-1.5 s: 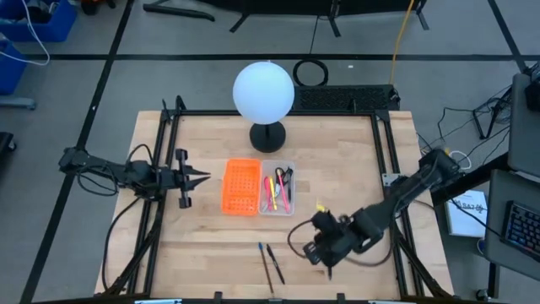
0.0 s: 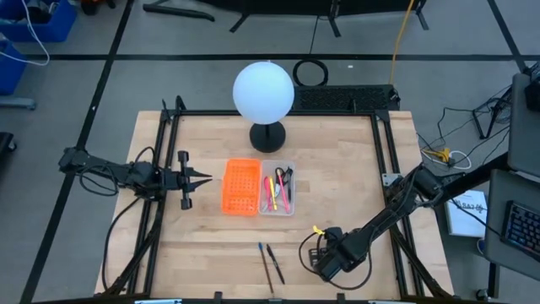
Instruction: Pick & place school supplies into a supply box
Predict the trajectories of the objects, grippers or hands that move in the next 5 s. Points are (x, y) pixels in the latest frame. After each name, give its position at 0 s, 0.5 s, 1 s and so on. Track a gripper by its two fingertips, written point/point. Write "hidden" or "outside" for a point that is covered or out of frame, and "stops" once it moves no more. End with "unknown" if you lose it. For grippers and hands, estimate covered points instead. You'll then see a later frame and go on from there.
robot's right gripper: (327, 262)/(335, 261) (342, 258)/(344, 258) (332, 252)/(333, 251) (306, 219)/(306, 219) (284, 183)/(284, 183) (266, 183)/(267, 183) (274, 181)/(275, 180) (268, 184)/(271, 183) (270, 181)/(272, 178) (283, 186)/(283, 186) (289, 186)/(289, 186)

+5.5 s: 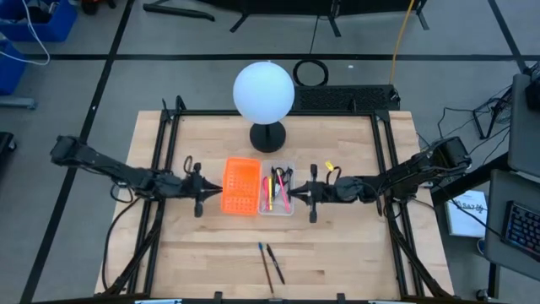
brown pencil with blue cap: (267, 269) (267, 269) (267, 269) (267, 269) (267, 269) (267, 269) (267, 269) (266, 267) (266, 260) (264, 245) (265, 213)
robot's left gripper: (223, 188)/(223, 190) (234, 200)/(234, 201) (258, 239)/(258, 239) (277, 248)/(274, 252) (266, 262)/(258, 268) (266, 256)/(260, 260) (264, 248)/(258, 251) (264, 246)/(258, 248) (260, 246)/(259, 247) (261, 225)/(260, 226) (267, 190)/(267, 190)

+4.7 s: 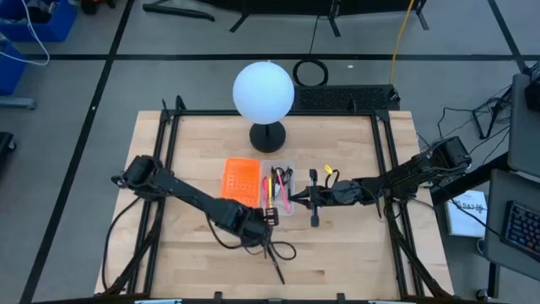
brown pencil with blue cap: (263, 234) (267, 199) (269, 181) (269, 182) (269, 182) stops
robot's left gripper: (262, 214)/(262, 214) (266, 177)/(266, 177) (268, 165)/(267, 165) (267, 164)/(267, 164) (269, 166)/(266, 166) (270, 161)/(266, 162) (271, 168)/(267, 170) (268, 176)/(264, 176) (273, 178)/(263, 179) (270, 176)/(264, 177) (269, 173)/(263, 173)

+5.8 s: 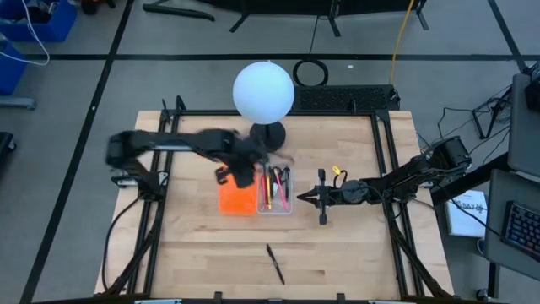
robot's left gripper: (253, 174)/(253, 174) (236, 170)/(236, 170) (215, 180)/(215, 180) (213, 178)/(213, 178) (215, 173)/(215, 175) stops
robot's right gripper: (295, 196)/(295, 196) (295, 196)/(295, 196) (296, 195)/(296, 195) (295, 192)/(295, 192) (279, 198)/(279, 198) (268, 248)/(268, 248) (270, 256)/(270, 256) (262, 256)/(268, 252) (265, 267)/(271, 262) (270, 265)/(275, 261) (283, 255)/(288, 251)

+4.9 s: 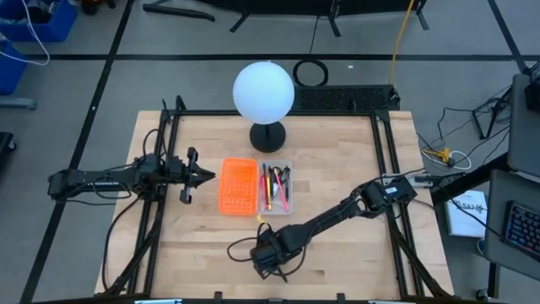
black pen: (277, 264) (293, 253) (296, 246) (299, 240) (278, 196) (273, 181) stops
robot's right gripper: (279, 259)/(284, 254) (298, 243)/(303, 238) (299, 245)/(299, 244) (291, 237)/(292, 236) (273, 185)/(274, 184) (271, 175)/(272, 175) (271, 176)/(276, 176) (276, 173)/(279, 167) (317, 171)/(317, 170) (334, 176)/(334, 176) (343, 172)/(343, 172)

